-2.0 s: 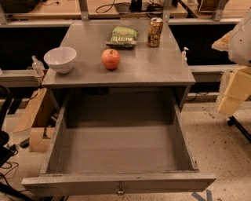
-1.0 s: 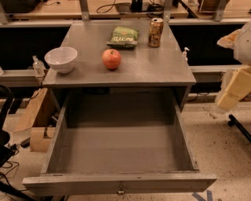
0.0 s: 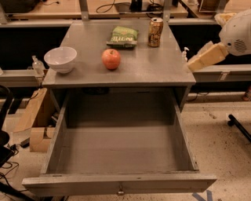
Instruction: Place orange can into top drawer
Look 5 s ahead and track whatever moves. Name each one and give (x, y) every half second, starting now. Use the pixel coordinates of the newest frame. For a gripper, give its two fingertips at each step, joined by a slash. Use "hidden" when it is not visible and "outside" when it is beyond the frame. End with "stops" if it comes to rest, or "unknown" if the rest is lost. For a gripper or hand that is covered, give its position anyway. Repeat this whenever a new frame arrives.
robot gripper: (185, 69)/(215, 17) (172, 52)/(211, 10) (165, 44)/(207, 7) (160, 40)/(202, 7) (150, 32)/(188, 9) (143, 29)/(177, 12) (137, 26)/(168, 12) (140, 27)/(167, 15) (145, 28)/(164, 18) (149, 27)/(160, 20) (150, 26)/(158, 21)

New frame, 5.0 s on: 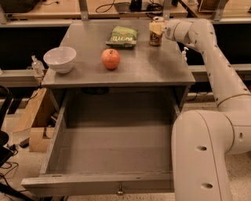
orange can: (157, 31) (156, 30) (158, 26) (168, 25) (179, 24) (165, 51) (157, 64) (149, 76) (138, 93) (125, 111) (116, 126)
robot gripper: (150, 26)/(158, 21) (149, 25)/(157, 20) (150, 21)/(158, 16) (161, 20)/(168, 12) (171, 18)/(179, 9) (158, 49)/(167, 37) (149, 64)/(160, 48) (141, 76)/(151, 60) (131, 94)/(138, 77) (118, 115)/(124, 97) (109, 131)/(113, 113)

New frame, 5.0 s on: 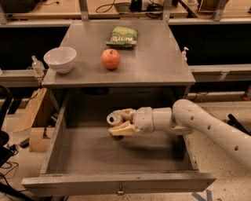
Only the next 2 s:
orange can: (116, 126) (113, 131) stops
robot gripper: (109, 131)/(113, 113) (107, 135)/(111, 117) (105, 137)/(109, 119) (105, 139)/(109, 118) (105, 145)/(110, 113)

